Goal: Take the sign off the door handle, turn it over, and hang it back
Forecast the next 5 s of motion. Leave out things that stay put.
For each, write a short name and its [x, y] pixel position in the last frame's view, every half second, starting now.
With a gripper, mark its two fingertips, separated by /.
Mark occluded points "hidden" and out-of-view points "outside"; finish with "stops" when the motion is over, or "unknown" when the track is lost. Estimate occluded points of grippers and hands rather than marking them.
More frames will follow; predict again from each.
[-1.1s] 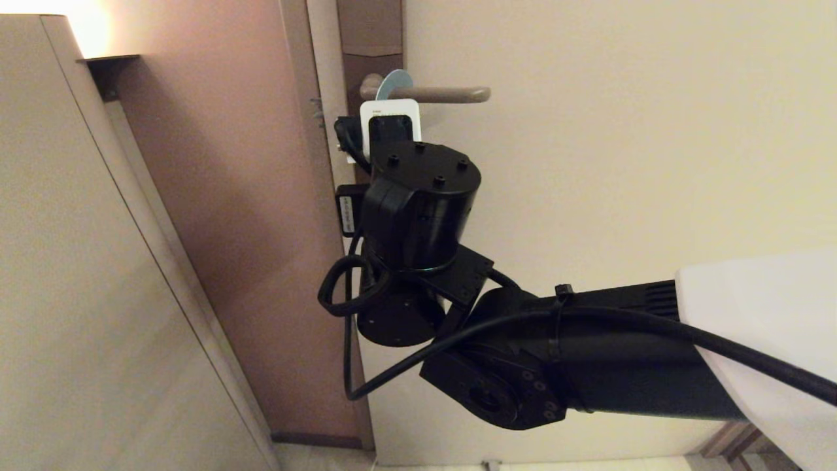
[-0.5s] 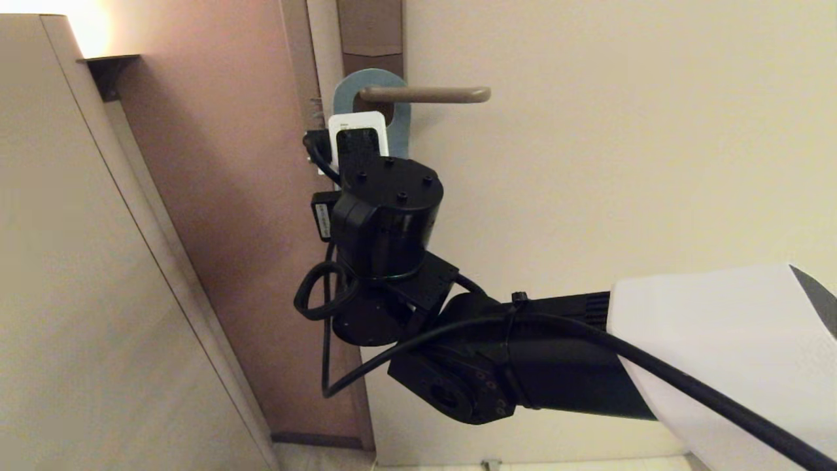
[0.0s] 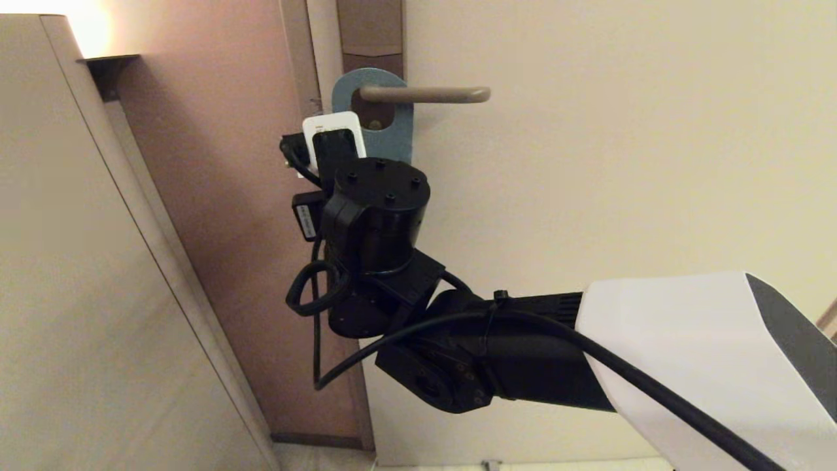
robot's right gripper: [344, 162]/[345, 162] [338, 178]/[340, 178] [371, 214]/[372, 213] [478, 210]/[479, 209] [615, 201]/[617, 200] [764, 273]/[766, 273] [817, 394]/[818, 394] outside outside stops

